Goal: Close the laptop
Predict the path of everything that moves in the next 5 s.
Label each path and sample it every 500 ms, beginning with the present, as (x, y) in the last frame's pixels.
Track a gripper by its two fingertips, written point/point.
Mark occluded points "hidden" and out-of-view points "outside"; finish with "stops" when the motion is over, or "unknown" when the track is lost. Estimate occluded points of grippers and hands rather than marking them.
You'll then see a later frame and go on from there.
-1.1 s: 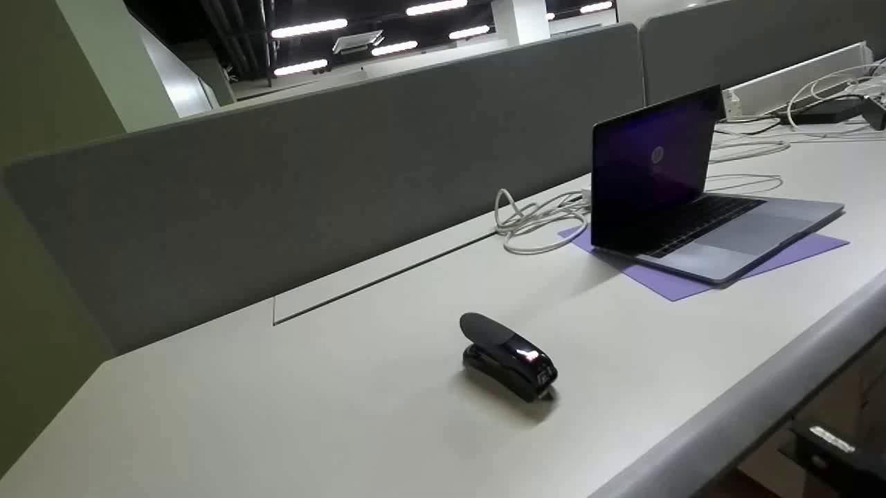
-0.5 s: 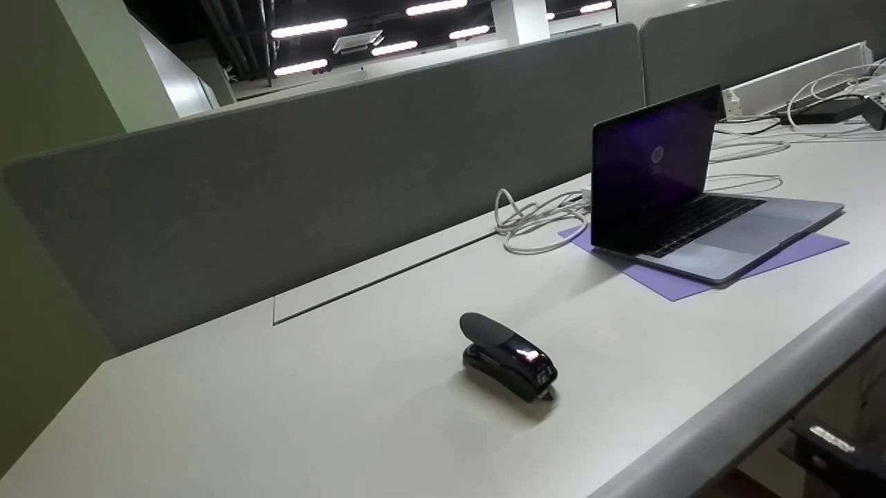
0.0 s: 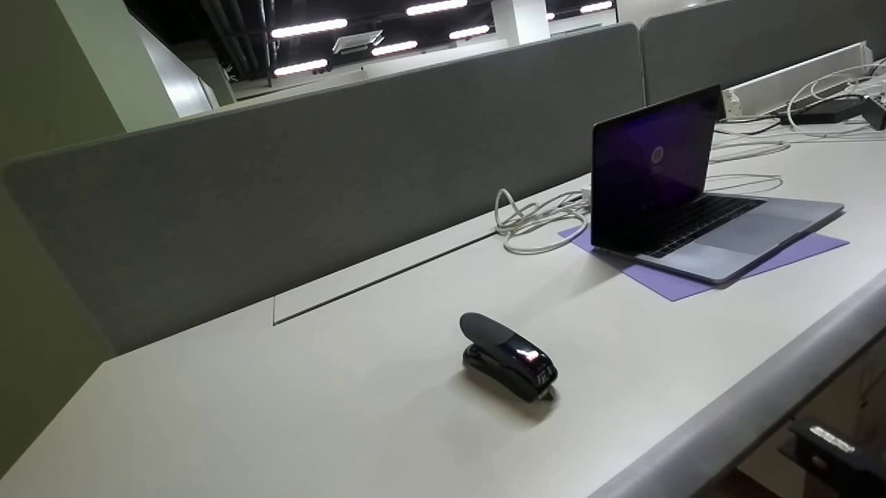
robot gripper: outside outside outside outside outside (653, 40)/(692, 30) (649, 48)/(687, 37) (641, 61)/(679, 50) (632, 75)/(670, 63) (629, 97)/(666, 83) (633, 113)/(671, 98)

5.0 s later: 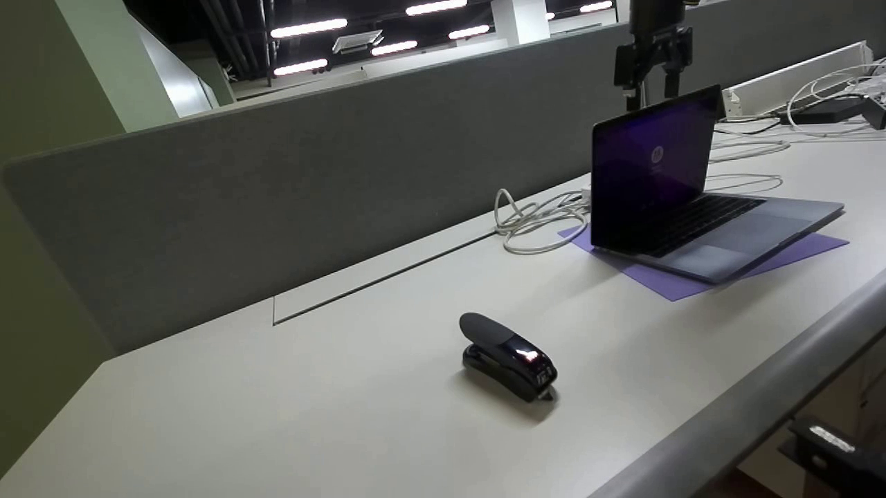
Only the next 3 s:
grey laptop: (695, 195) (695, 195) (699, 197) (707, 209) (713, 221) (714, 227) (716, 232)
robot gripper: (633, 113)/(671, 98) (637, 116)/(675, 101) (644, 126)/(683, 111) (670, 154)/(709, 139) (699, 183)/(737, 166) (720, 207)/(759, 186) (741, 231)/(782, 206)

